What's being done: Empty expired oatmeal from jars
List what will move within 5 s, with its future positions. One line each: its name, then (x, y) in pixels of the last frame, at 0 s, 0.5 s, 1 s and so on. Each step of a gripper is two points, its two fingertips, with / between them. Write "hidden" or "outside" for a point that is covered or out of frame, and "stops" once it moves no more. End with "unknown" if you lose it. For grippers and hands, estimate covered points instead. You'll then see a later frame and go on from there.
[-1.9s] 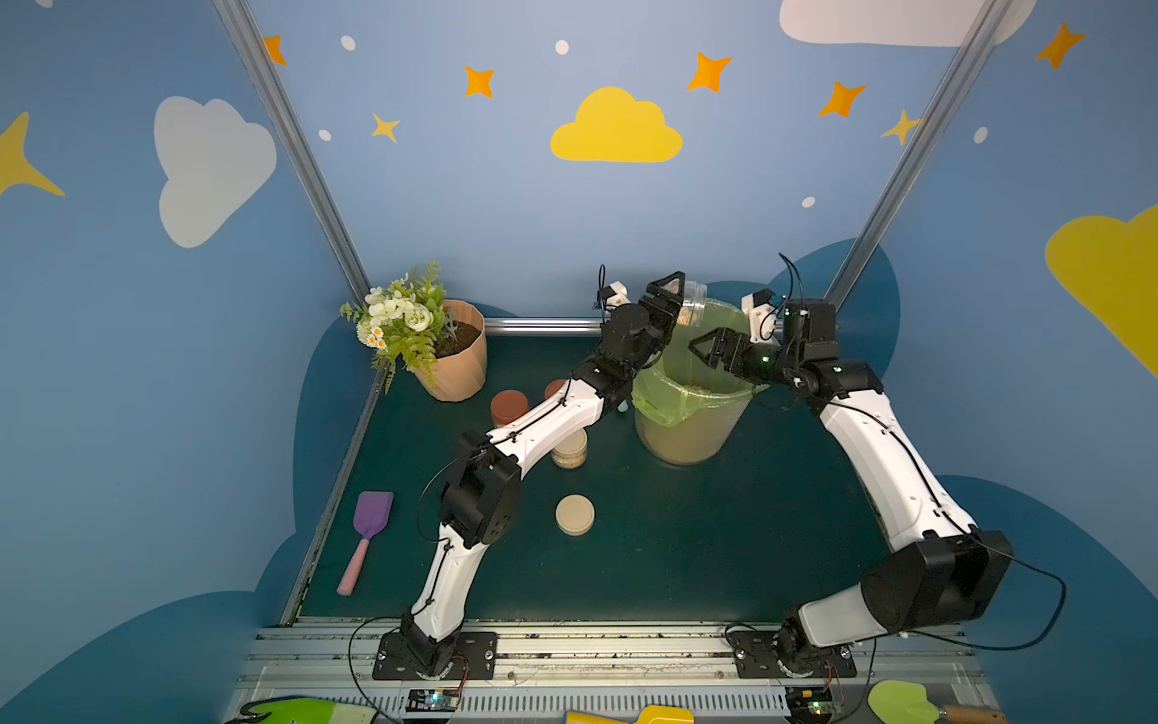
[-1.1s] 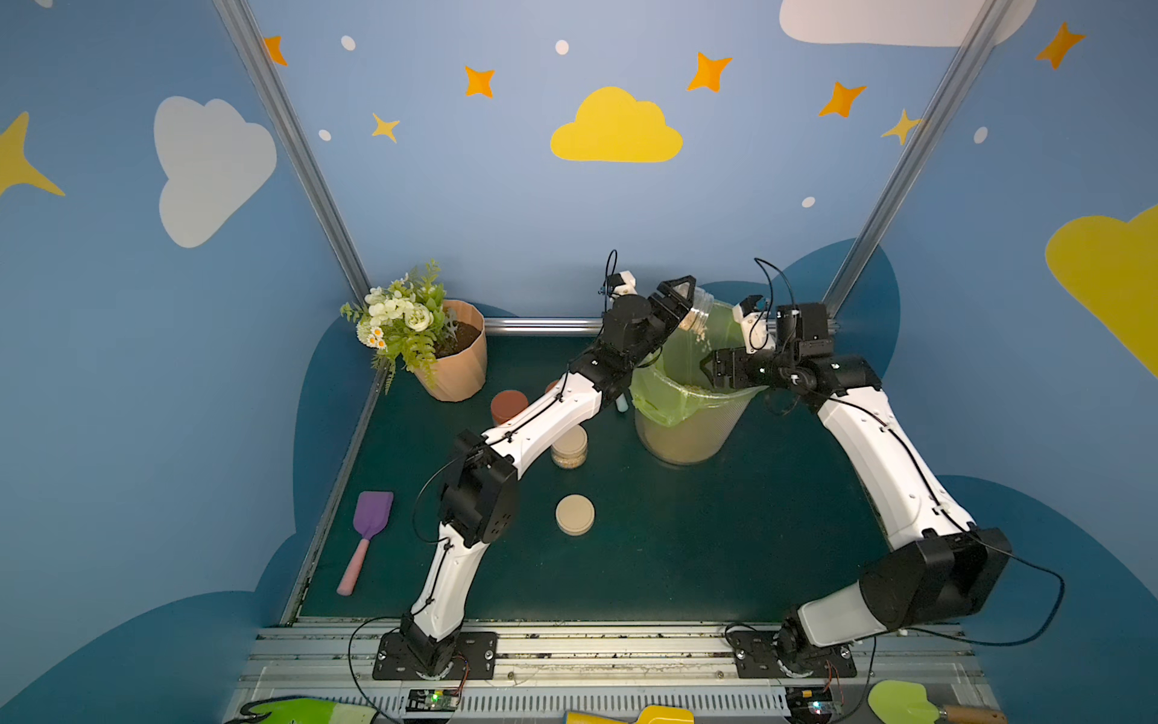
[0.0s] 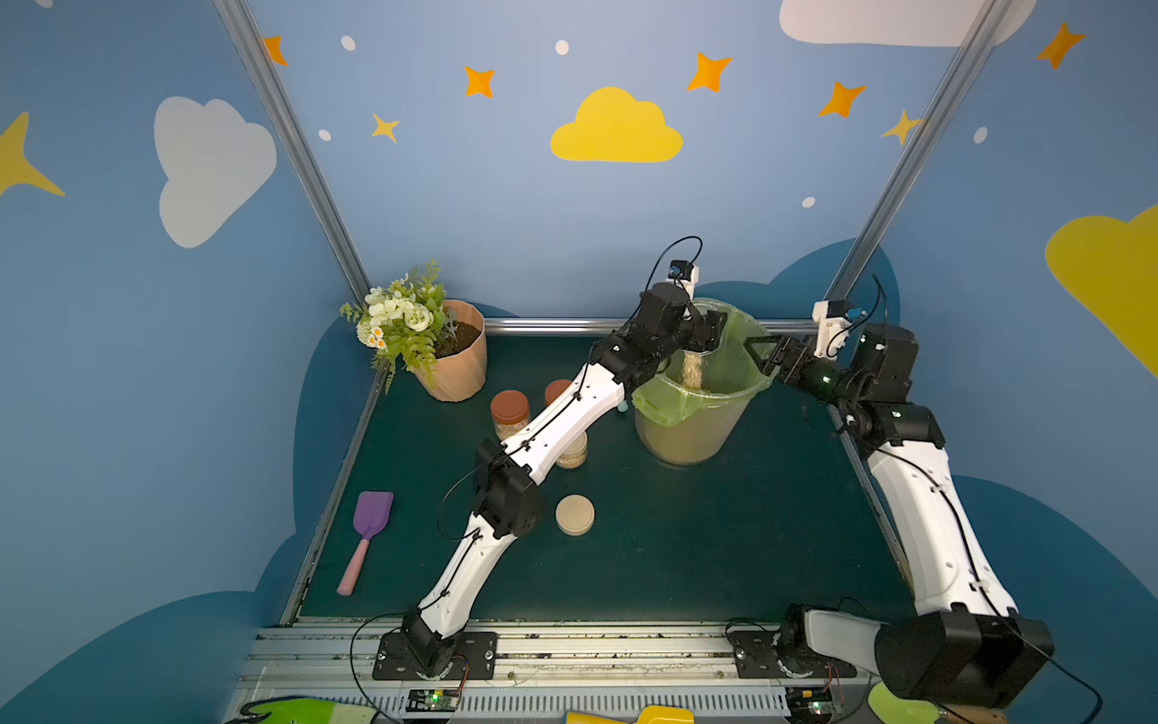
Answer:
clear glass oatmeal jar: (698, 333) (700, 346) (709, 364) (693, 337) (712, 294) (707, 301) (705, 305) (702, 309) stops
left gripper: (726, 315)/(698, 344) (722, 333)/(691, 357) (731, 366)/(693, 366) (715, 320)/(686, 349) (727, 266)/(710, 309) (710, 274)/(703, 318) (707, 280)/(700, 323) (703, 285)/(697, 328) (701, 287)/(697, 329) stops
right gripper: (746, 340)/(764, 373) (758, 344)/(774, 376) (756, 346)/(774, 376) (755, 346)/(773, 376) (750, 328)/(768, 373) (726, 321)/(742, 374) (719, 316)/(731, 369) (712, 311)/(720, 365) (708, 299)/(711, 351) (704, 293)/(706, 342) (697, 295)/(698, 344)

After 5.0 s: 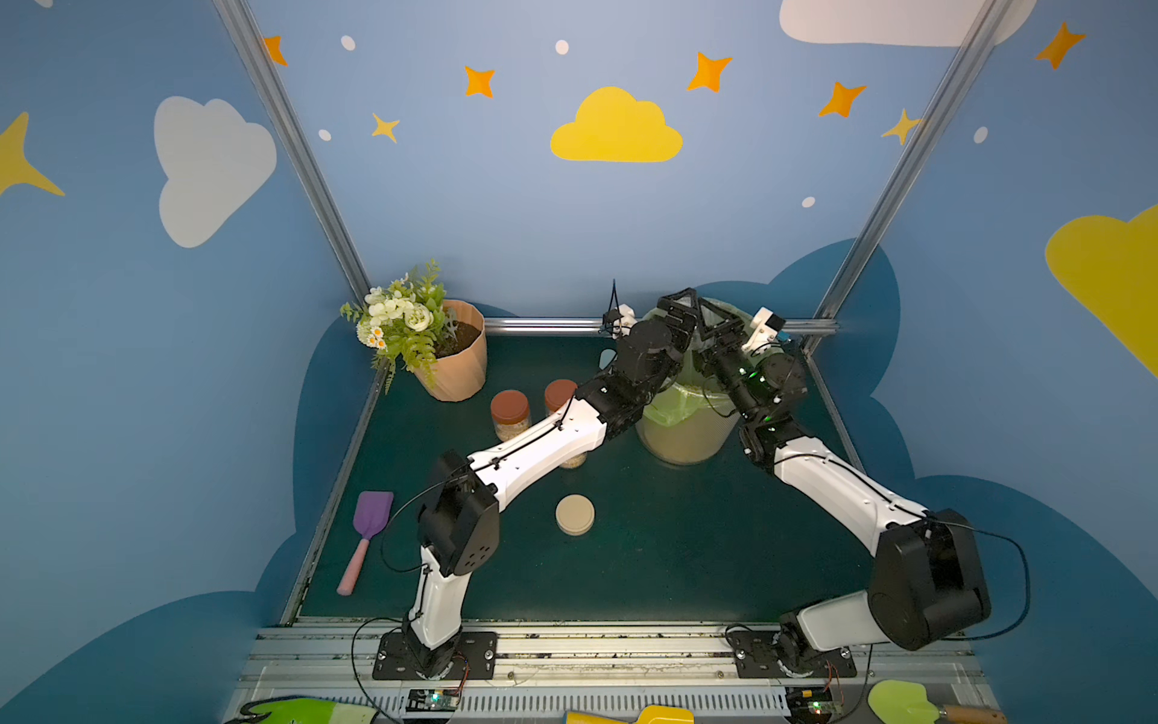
clear glass oatmeal jar: (695, 313) (671, 320) (619, 351) (557, 424) (525, 477) (524, 490) (526, 498) stops
left gripper: (693, 290)/(689, 331) (669, 288)/(662, 333) (579, 330)/(582, 367) (500, 412)/(517, 441) (472, 474)/(496, 499) (475, 491)/(498, 515) (479, 492)/(498, 519) (486, 484)/(505, 509) (494, 473)/(514, 495) (508, 460)/(530, 483) (507, 454)/(528, 480)
right gripper: (697, 295)/(698, 344) (678, 290)/(685, 341) (613, 328)/(631, 369) (542, 417)/(559, 448) (507, 482)/(524, 510) (507, 499)/(525, 525) (511, 512)/(529, 538) (532, 487)/(548, 514) (558, 452)/(571, 481) (557, 440)/(575, 465) (548, 436)/(565, 465)

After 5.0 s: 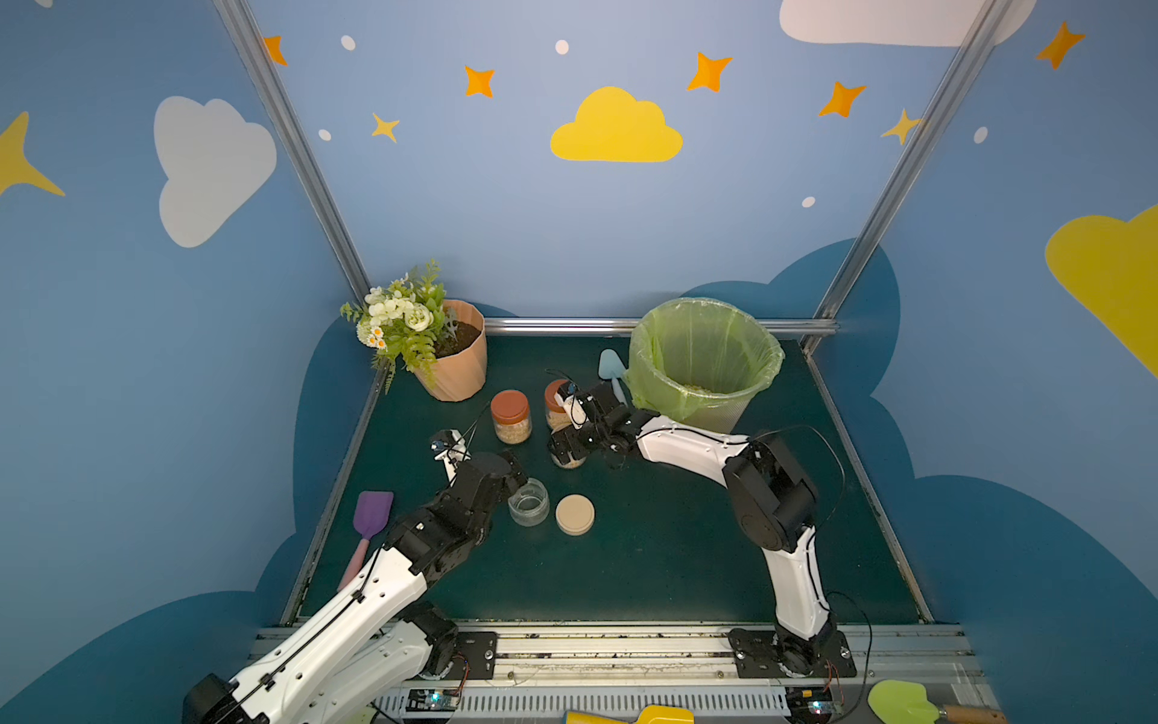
clear glass oatmeal jar: (568, 447) (568, 447) (568, 447) (577, 439) (598, 439) (606, 445) (604, 440) (604, 438) (604, 438) (603, 434) (604, 427)
beige jar lid: (568, 438) (568, 438) (568, 438) (578, 428) (600, 428) (607, 434) (606, 429) (606, 427) (606, 427) (605, 423) (607, 416)
left gripper: (507, 454)/(528, 480) (508, 454)/(528, 480) (508, 459)/(523, 490) (537, 460)/(541, 496) (579, 474)/(571, 510) (599, 471)/(592, 505) (602, 462)/(602, 497) (603, 456)/(608, 488) (600, 450)/(612, 478) (592, 437)/(613, 464) (588, 427)/(616, 453)
right gripper: (548, 436)/(565, 465) (548, 440)/(566, 467) (548, 440)/(566, 467) (558, 433)/(578, 459) (581, 431)/(602, 453) (589, 432)/(609, 456) (590, 428)/(610, 453) stops

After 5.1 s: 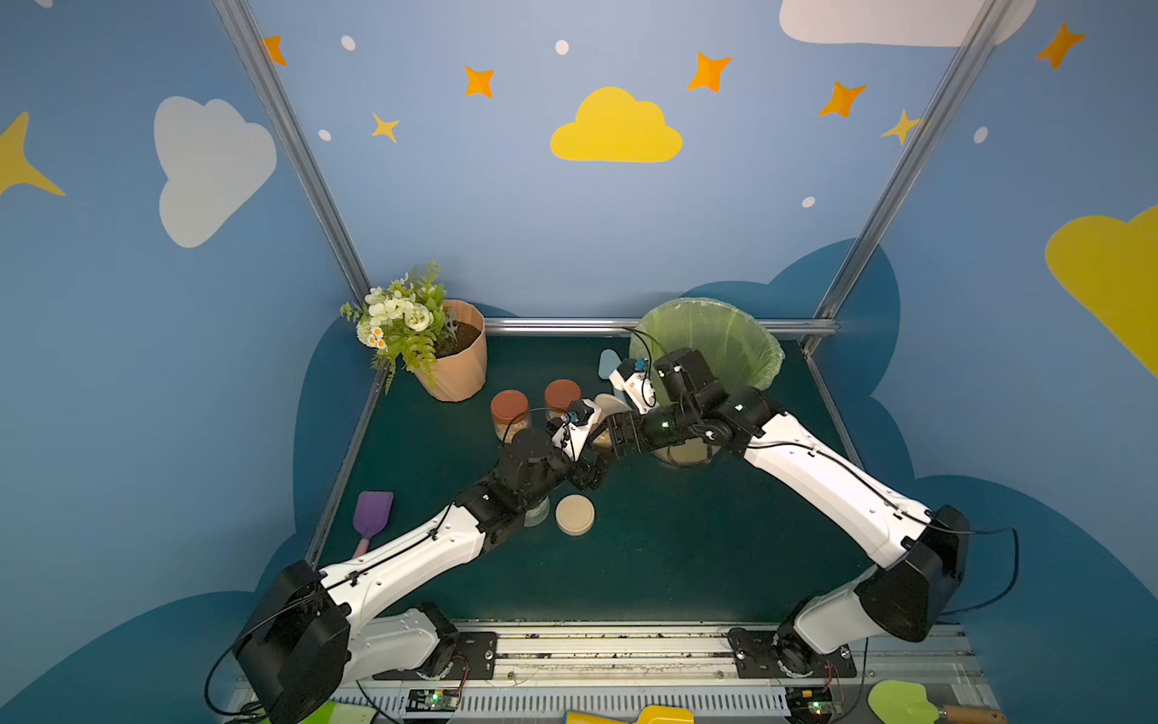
right gripper: (599, 429)/(613, 456) (595, 440)/(612, 462) (598, 424)/(620, 441) (601, 408)/(628, 420) (601, 400)/(633, 410) (602, 403)/(635, 412) (604, 406)/(638, 415) (604, 407)/(640, 416) (610, 405)/(629, 433) (627, 403)/(621, 445) (643, 406)/(635, 441)

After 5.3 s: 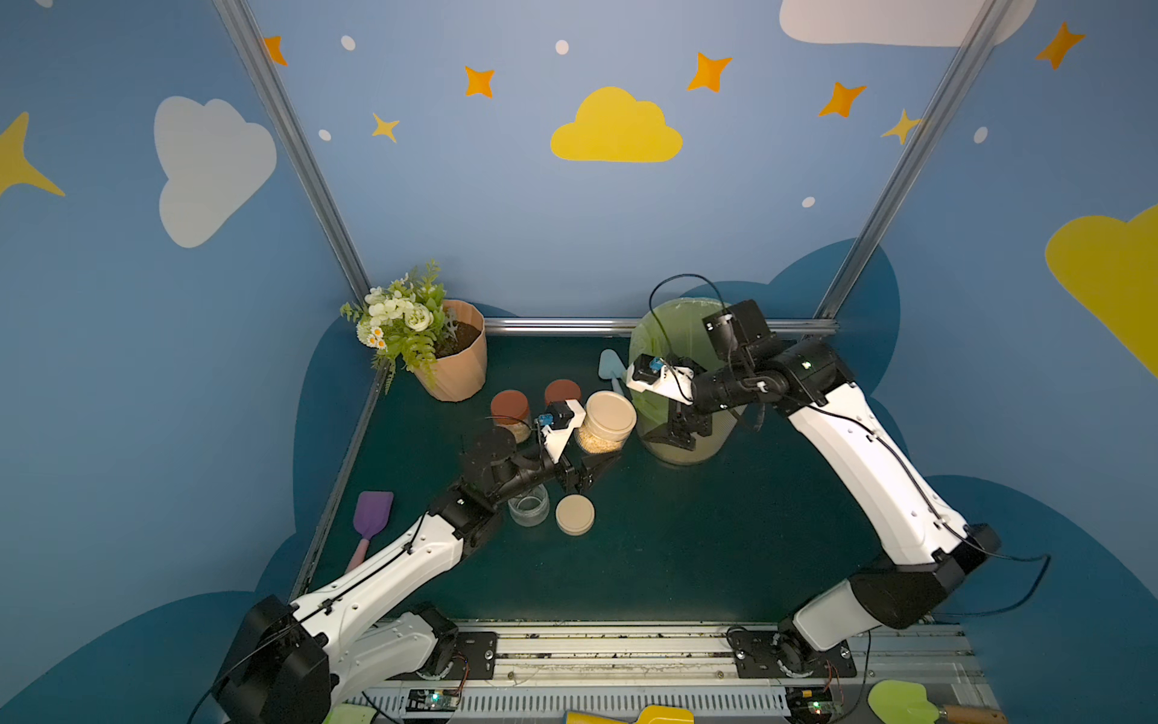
clear glass oatmeal jar: (604, 424) (601, 421) (601, 421) (602, 422) (601, 423) (598, 430) (596, 438) (588, 451) (557, 456) (528, 462) (527, 465)
beige jar lid: (610, 413) (607, 410) (608, 411) (610, 412) (608, 414) (605, 418) (604, 424) (606, 410) (608, 400) (591, 426) (590, 446)
left gripper: (583, 427)/(619, 454) (580, 423)/(616, 450) (581, 422)/(612, 449) (581, 422)/(612, 449) (579, 423)/(610, 450) (577, 431)/(612, 458) (573, 441)/(612, 468) (565, 449)/(606, 476) (535, 454)/(571, 485) (507, 463)/(547, 485) (506, 465)/(545, 487)
right gripper: (653, 407)/(644, 438) (640, 389)/(647, 413) (604, 386)/(628, 401) (593, 400)/(624, 411) (590, 405)/(623, 421) (604, 400)/(605, 438) (606, 401)/(605, 450) (604, 388)/(608, 438) (610, 378)/(604, 424) (591, 407)/(587, 443) (584, 432)/(586, 463)

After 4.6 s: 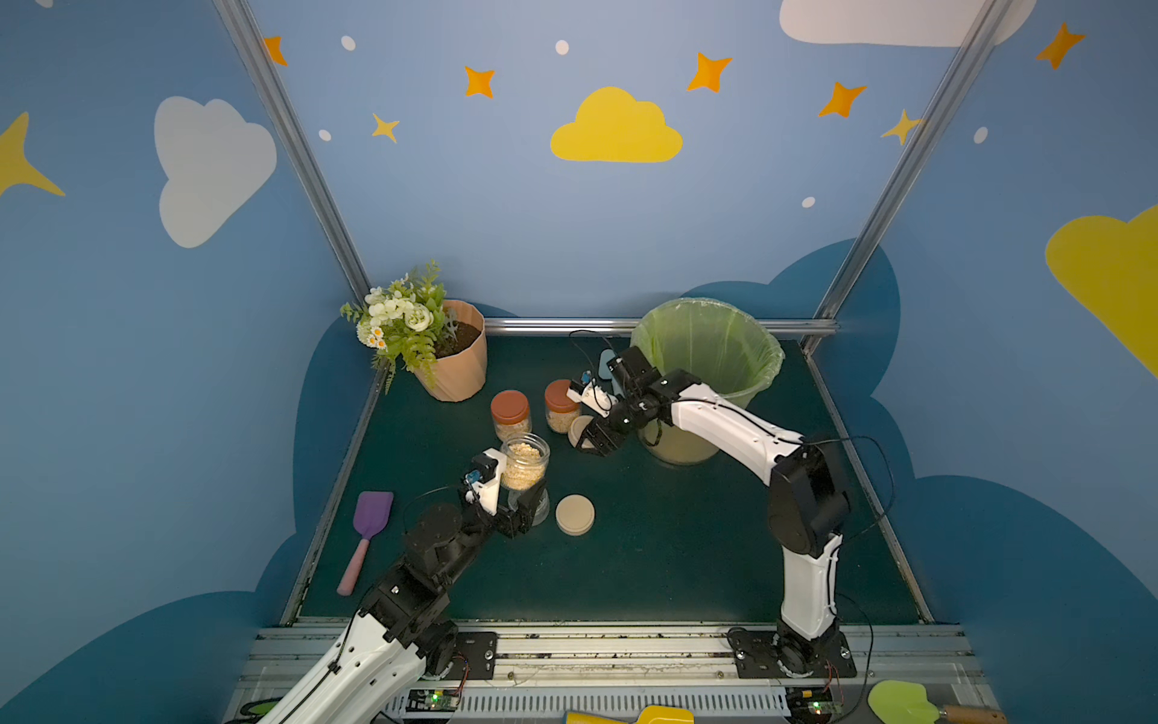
clear glass oatmeal jar: (523, 463) (528, 465) (530, 465) (530, 464) (529, 462) (534, 460) (554, 420) (617, 364) (686, 344) (701, 340) (709, 338)
beige jar lid: (586, 433) (591, 449) (592, 458) stops
left gripper: (501, 465)/(543, 485) (506, 465)/(546, 488) (508, 465)/(548, 488) (508, 464)/(548, 487) (507, 462)/(547, 485) (512, 460)/(552, 485) (532, 422)/(572, 445) (595, 362)/(633, 393) (664, 340)/(698, 373) (681, 334)/(709, 370) (689, 331)/(715, 369)
right gripper: (586, 414)/(583, 449) (583, 435)/(588, 466) (580, 449)/(595, 477) (579, 457)/(598, 482) (576, 463)/(596, 490) (574, 453)/(597, 480) (599, 447)/(621, 474) (664, 395)/(688, 434) (702, 360)/(722, 402) (693, 346)/(710, 388) (688, 338)/(704, 380)

